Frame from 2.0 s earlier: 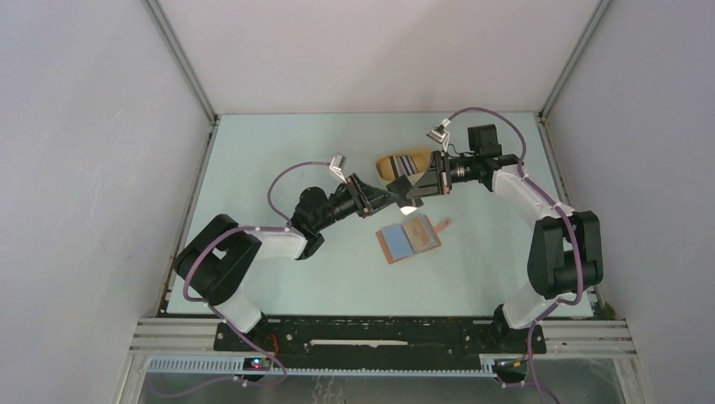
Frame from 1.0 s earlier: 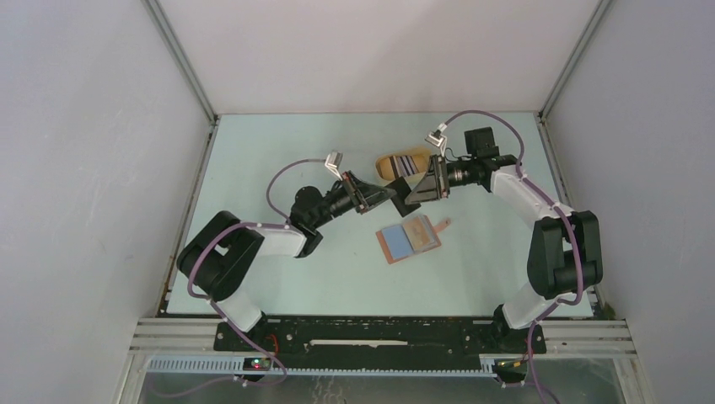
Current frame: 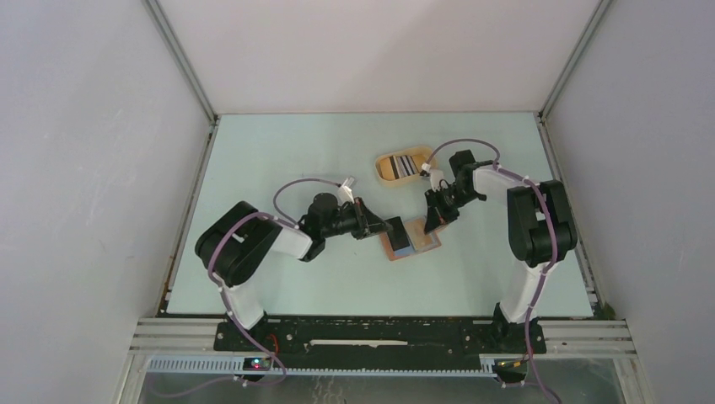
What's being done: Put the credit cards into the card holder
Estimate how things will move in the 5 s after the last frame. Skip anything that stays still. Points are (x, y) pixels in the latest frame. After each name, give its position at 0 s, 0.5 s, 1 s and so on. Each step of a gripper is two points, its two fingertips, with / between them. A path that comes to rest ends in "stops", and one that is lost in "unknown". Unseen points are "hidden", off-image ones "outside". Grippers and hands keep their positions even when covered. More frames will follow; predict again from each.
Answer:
black credit card: (397, 233) (399, 228) (400, 230) (400, 234) (402, 237) (405, 238) (408, 238) (411, 238) hidden hidden hidden
robot's left gripper: (392, 227)/(392, 227) (394, 222)/(394, 222) (394, 225)/(394, 225) (394, 228)/(394, 228) (396, 233)/(396, 233) (398, 235)/(398, 235) (401, 234)/(401, 234) (405, 233)/(405, 233) stops
robot's right gripper: (426, 232)/(426, 232) (428, 230)/(428, 230) (428, 230)/(428, 230) (428, 230)/(428, 230) (428, 230)/(428, 230) (428, 230)/(428, 230) (428, 230)/(428, 230) (428, 230)/(428, 230) (413, 230)/(413, 230) (402, 253)/(402, 253) (400, 255)/(400, 255)

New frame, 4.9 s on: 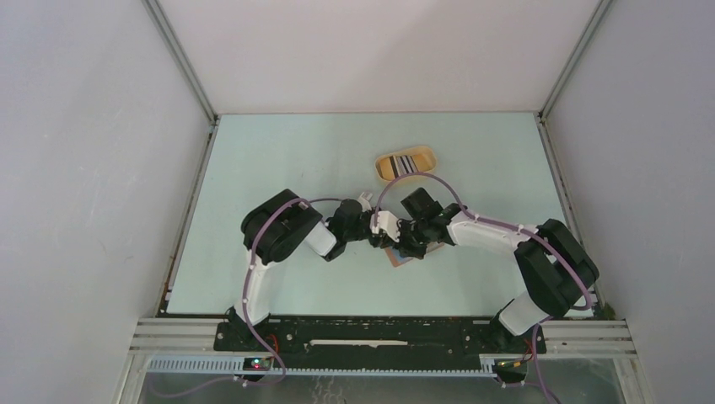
brown card holder with blue pocket: (413, 242) (414, 242) (414, 242) (414, 242) (415, 242) (416, 240) (418, 237) (423, 231) stops
robot's right gripper: (401, 256)/(401, 256) (399, 248)/(399, 248) (406, 242)/(406, 242) (414, 238)/(414, 238) (409, 246)/(409, 246) (407, 247)/(407, 247) (413, 239)/(413, 239) (422, 230)/(422, 230) (421, 230)/(423, 226) (420, 230)/(429, 213) (423, 229)/(432, 211)

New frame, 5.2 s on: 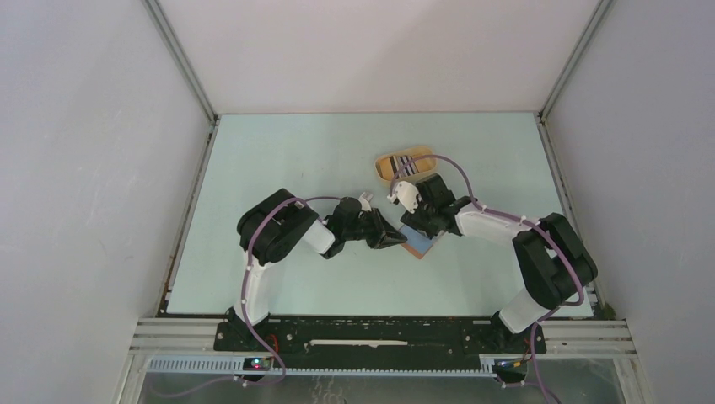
robot's left gripper: (405, 240)/(406, 239) (405, 240)/(406, 239) (404, 240)/(406, 238) (395, 235)/(398, 233) (402, 231)/(405, 230) (411, 229)/(414, 228) (411, 233)/(413, 232) (410, 234)/(413, 233) (407, 234)/(409, 234) (378, 204)/(384, 204) (312, 199)/(340, 196)
robot's right gripper: (425, 227)/(434, 210) (426, 224)/(436, 210) (428, 220)/(442, 202) (431, 223)/(431, 223) (429, 227)/(429, 227) (428, 229)/(428, 229) (425, 233)/(429, 228) (427, 221)/(428, 220) (438, 217)/(439, 216) (436, 208)/(442, 203) (439, 209)/(448, 203)

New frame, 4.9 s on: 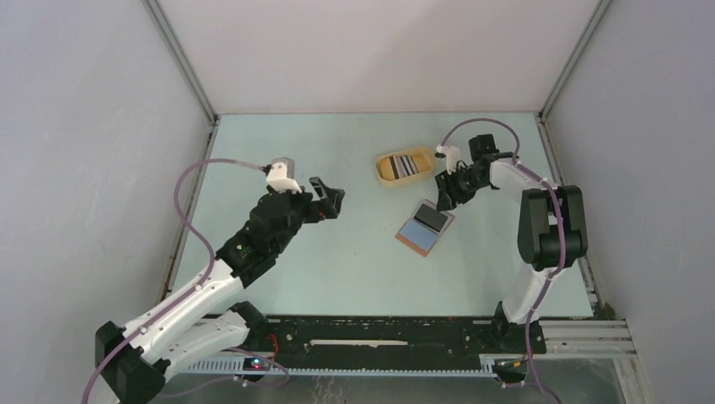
robot's left gripper: (314, 193)/(342, 190) (318, 214)/(343, 210) (329, 213)/(353, 210) (330, 189)/(352, 184) (346, 177)/(363, 168) (358, 172)/(372, 163) (365, 174)/(376, 166) (369, 177)/(379, 170) stops
robot's right gripper: (438, 209)/(448, 203) (442, 216)/(443, 215) (442, 230)/(447, 228) (420, 145)/(433, 135) (403, 156)/(416, 155) (401, 156)/(414, 157) (398, 158)/(411, 161) (395, 163)/(406, 167) stops

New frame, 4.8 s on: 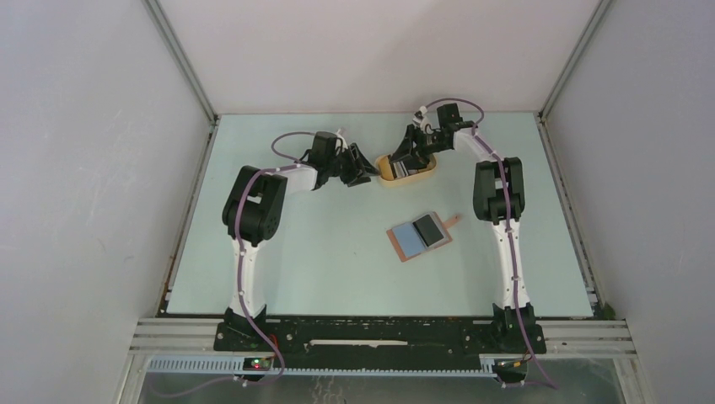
black credit card: (414, 164) (414, 164) (412, 162) (413, 161) (419, 159) (424, 157) (428, 174) (428, 190) (423, 197) (420, 206) (416, 215)
robot's left gripper: (371, 179)/(379, 173) (371, 179)/(379, 173) (371, 179)/(379, 173) (371, 179)/(378, 173) (371, 177)/(379, 171) (363, 166)/(373, 160) (382, 176)/(389, 171) (404, 194)/(407, 192) (409, 195)/(411, 193) (413, 193)/(413, 193) (408, 210)/(408, 210)
robot's right gripper: (391, 161)/(398, 168) (397, 160)/(404, 167) (403, 161)/(407, 164) (409, 163)/(409, 163) (417, 161)/(417, 161) (428, 149)/(428, 149) (429, 173)/(429, 173) (429, 188)/(429, 188) (423, 193)/(423, 193) (421, 197)/(421, 197) (425, 203)/(425, 199)

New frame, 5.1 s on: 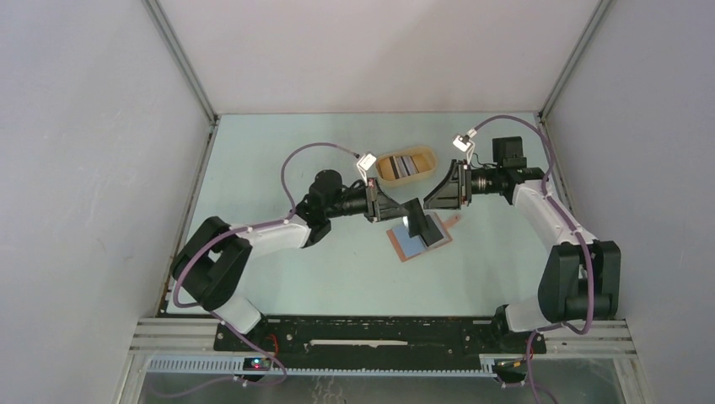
black credit card: (414, 218) (413, 225) (415, 226) (424, 223) (427, 225) (427, 227) (426, 229) (425, 232) stops
robot's left gripper: (408, 211)/(408, 211) (408, 219)/(408, 219) (408, 218)/(408, 219) (393, 215)/(399, 217) (403, 232)/(406, 232) (406, 241)/(409, 240) stops
robot's right gripper: (424, 205)/(424, 200) (418, 216)/(418, 213) (416, 216)/(416, 216) (430, 208)/(430, 208) (432, 212)/(432, 212) (431, 213)/(431, 213) (428, 217)/(428, 217) (426, 222)/(426, 222) (428, 225)/(428, 225) (424, 226)/(424, 226) (421, 227)/(421, 227)

